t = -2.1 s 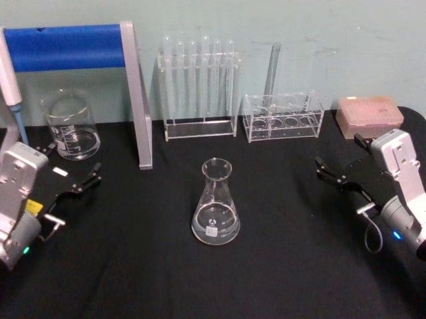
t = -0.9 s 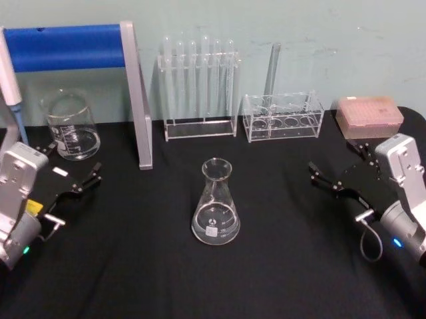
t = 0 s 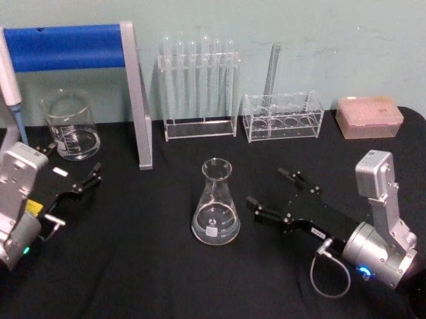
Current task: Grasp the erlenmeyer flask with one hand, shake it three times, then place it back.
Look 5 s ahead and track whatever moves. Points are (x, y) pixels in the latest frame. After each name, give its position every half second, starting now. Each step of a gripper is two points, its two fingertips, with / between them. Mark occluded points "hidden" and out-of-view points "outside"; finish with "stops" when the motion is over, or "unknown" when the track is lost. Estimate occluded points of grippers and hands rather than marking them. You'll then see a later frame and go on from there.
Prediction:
glass erlenmeyer flask: (216, 205) (216, 205) (216, 205) (216, 205) (216, 205) (216, 204) (218, 199) (225, 179) (232, 158) (229, 152) (212, 162)
robot's right gripper: (250, 199)/(280, 172) (227, 204)/(254, 174) (209, 199)/(235, 168) (201, 190)/(228, 161) (199, 188)/(225, 160) (202, 184)/(222, 162) (206, 180)/(218, 167) (211, 165)/(223, 152) (221, 129)/(236, 117) (226, 122)/(242, 110) (205, 132)/(220, 119)

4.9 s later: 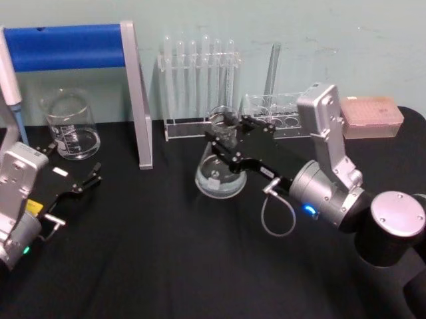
glass erlenmeyer flask: (221, 156) (181, 181) (163, 193) (184, 176) (230, 148) (272, 128) (260, 135) (215, 159) (182, 182) (177, 186) (208, 165)
robot's right gripper: (213, 128)/(228, 116) (165, 157)/(180, 141) (140, 174)/(154, 156) (162, 155)/(177, 140) (222, 117)/(238, 107) (267, 99)/(284, 90) (261, 102)/(278, 94) (204, 130)/(219, 118) (162, 157)/(177, 141) (141, 177)/(154, 158) (156, 160)/(169, 143)

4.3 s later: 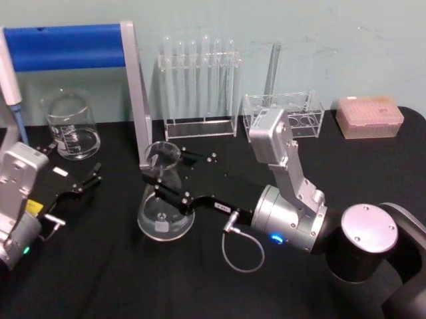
glass erlenmeyer flask: (165, 195) (196, 173) (226, 152) (257, 131) (241, 141) (225, 151) (204, 165) (173, 196) (164, 204) (192, 178) (238, 147)
robot's right gripper: (148, 170)/(162, 153) (140, 176)/(153, 157) (185, 136)/(199, 122) (249, 103)/(266, 93) (285, 93)/(302, 85) (249, 106)/(265, 97) (191, 139)/(206, 126) (154, 172)/(168, 156) (142, 186)/(155, 168) (173, 156)/(187, 141) (229, 118)/(244, 107)

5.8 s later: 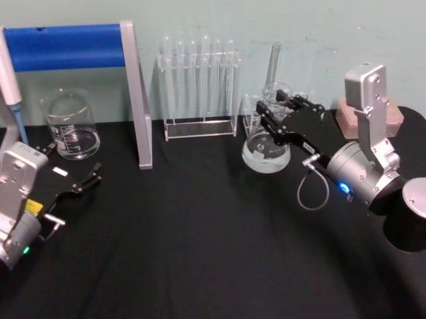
glass erlenmeyer flask: (269, 132) (248, 140) (234, 148) (225, 156) (219, 166) (217, 178) (214, 190) (214, 194) (213, 198) (212, 200) (211, 201)
robot's right gripper: (264, 103)/(280, 94) (240, 112)/(256, 102) (218, 122)/(233, 111) (212, 128)/(227, 117) (207, 143)/(222, 131) (203, 157)/(218, 146) (202, 166)/(216, 154) (201, 170)/(215, 158) (201, 174)/(214, 162) stops

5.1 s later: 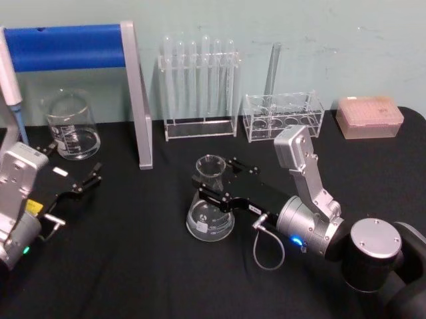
robot's right gripper: (197, 178)/(217, 160) (193, 183)/(223, 156) (197, 190)/(226, 162) (223, 208)/(250, 178) (263, 191)/(292, 164) (289, 151)/(325, 131) (285, 144)/(322, 125) (278, 149)/(313, 129) stops

